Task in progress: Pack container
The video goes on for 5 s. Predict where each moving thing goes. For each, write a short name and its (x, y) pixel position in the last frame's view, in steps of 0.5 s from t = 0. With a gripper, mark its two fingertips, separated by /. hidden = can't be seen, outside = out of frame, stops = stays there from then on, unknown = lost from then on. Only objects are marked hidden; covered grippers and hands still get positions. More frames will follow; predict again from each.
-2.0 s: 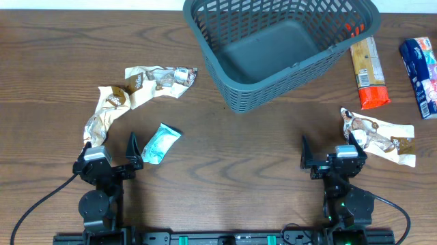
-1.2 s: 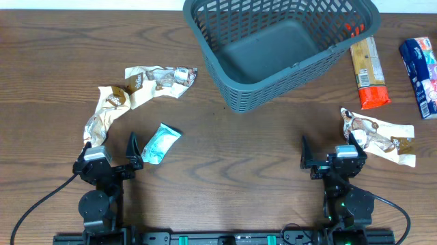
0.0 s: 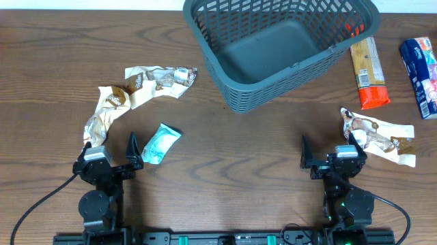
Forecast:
robot's left gripper: (90, 143)/(128, 137) (113, 138)/(149, 142) (132, 161)/(168, 179) (159, 175)/(187, 213) (164, 170)/(188, 222) (150, 107)/(178, 150) (154, 102)/(179, 170) (164, 118)/(179, 182) (122, 90)/(148, 96) (126, 107)/(149, 103) (158, 131)/(158, 130)
robot's right gripper: (306, 138)/(344, 135) (302, 138)/(339, 134) (347, 129)/(400, 128) (285, 183)/(314, 153) (302, 139)/(338, 111) (306, 99)/(344, 78) (311, 99)/(351, 81) (311, 98)/(352, 80) (312, 96)/(352, 81) (320, 89)/(365, 78) (378, 25)/(378, 25)

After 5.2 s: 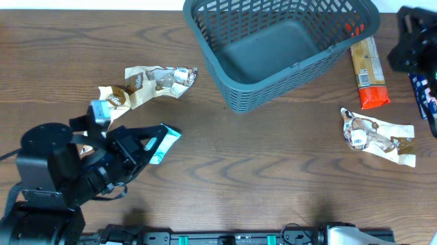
robot's left gripper: (165, 132)/(165, 132) (269, 139)/(270, 139) (268, 131)/(269, 131) (287, 158)/(288, 158) (282, 162)/(282, 162) (279, 157)/(280, 158) (278, 131)/(278, 131) (271, 116)/(272, 117) (255, 99)/(256, 99) (250, 91)/(250, 91) (241, 84)/(242, 84)
robot's right gripper: (406, 11)/(406, 11) outside (346, 29)/(346, 29) (329, 22)/(329, 22) (346, 18)/(346, 18) (349, 22)/(349, 22) (345, 24)/(345, 24) (344, 27)/(344, 27) (343, 31)/(343, 31) (342, 33)/(342, 33) (340, 40)/(340, 40)

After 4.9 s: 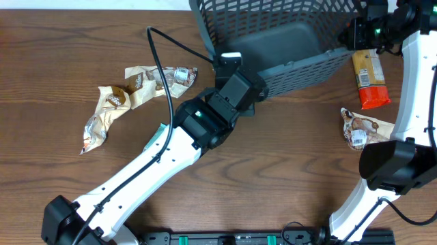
grey plastic basket: (282, 47) (286, 45) (287, 44) (290, 43) (293, 43) stops
robot's left gripper: (242, 85)/(243, 85) (231, 78)/(232, 78) (226, 75)/(226, 75) (219, 71)/(219, 71) (215, 71)/(221, 70) (205, 74)/(228, 72) (191, 72)/(224, 70) (185, 69)/(219, 68) (182, 72)/(217, 72) (179, 69)/(200, 69) (153, 72)/(173, 70)
robot's right gripper: (340, 39)/(340, 39) (339, 44)/(339, 44) (318, 45)/(318, 45) (301, 52)/(301, 52) (295, 57)/(296, 57) (268, 56)/(282, 52) (252, 56)/(268, 49) (249, 45)/(270, 35) (288, 19)/(300, 15) (380, 30)/(383, 30) (369, 100)/(377, 101)

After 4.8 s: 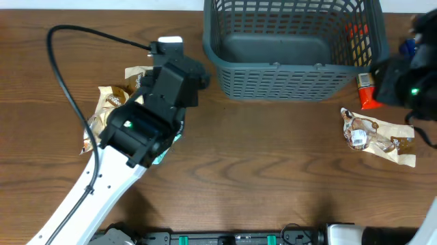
robot's left gripper: (166, 68)/(185, 68) (144, 74)/(161, 73) (139, 81)/(156, 79) (138, 83)/(154, 82) (137, 84)/(154, 83) (136, 87)/(153, 86) (136, 87)/(153, 86) (136, 87)/(153, 86) (136, 87)/(153, 86) (131, 88)/(158, 86) (124, 89)/(163, 86)
robot's right gripper: (373, 73)/(378, 74) (384, 135)/(384, 135) (388, 118)/(388, 118) (372, 98)/(372, 98) (369, 88)/(369, 88) (366, 83)/(366, 83) (363, 79)/(363, 79) (359, 76)/(364, 76) (350, 74)/(370, 75) (371, 52)/(421, 55) outside

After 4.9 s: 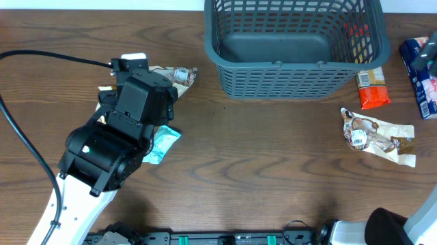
grey plastic basket: (296, 42) (296, 42) (296, 42) (296, 42) (296, 42) (296, 42) (296, 42) (289, 42) (272, 41) (265, 41) (265, 41)
robot's left gripper: (125, 89)/(162, 86) (118, 94)/(164, 91) (118, 98)/(163, 95) (118, 98)/(163, 95) (117, 100)/(162, 98) (117, 100)/(162, 98) (117, 100)/(162, 98) (117, 100)/(162, 98) (117, 100)/(162, 98) (117, 100)/(162, 98) (110, 99)/(156, 96)
robot's right gripper: (434, 48)/outside outside (434, 41)/outside (431, 50)/(431, 50) (403, 28)/(403, 28) (388, 23)/(388, 23) (385, 22)/(385, 22) (380, 20)/(380, 20) (361, 17)/(389, 22) (365, 17)/(395, 26) (420, 0)/outside

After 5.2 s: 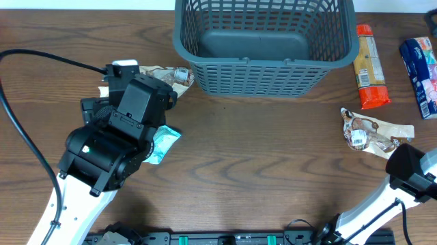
cream and brown snack pouch: (378, 137) (378, 137) (378, 137) (378, 137) (378, 137) (378, 137) (379, 138) (379, 142) (391, 131) (422, 76) hidden
robot's left gripper: (103, 98)/(149, 93) (66, 101)/(113, 88) (59, 102)/(106, 88) stops
robot's right gripper: (433, 17)/outside outside outside (410, 89)/(432, 125) (411, 98)/(422, 134) (375, 110)/(378, 142) (362, 129)/(363, 160) (363, 142)/(364, 151) (378, 136)/(378, 136) outside outside

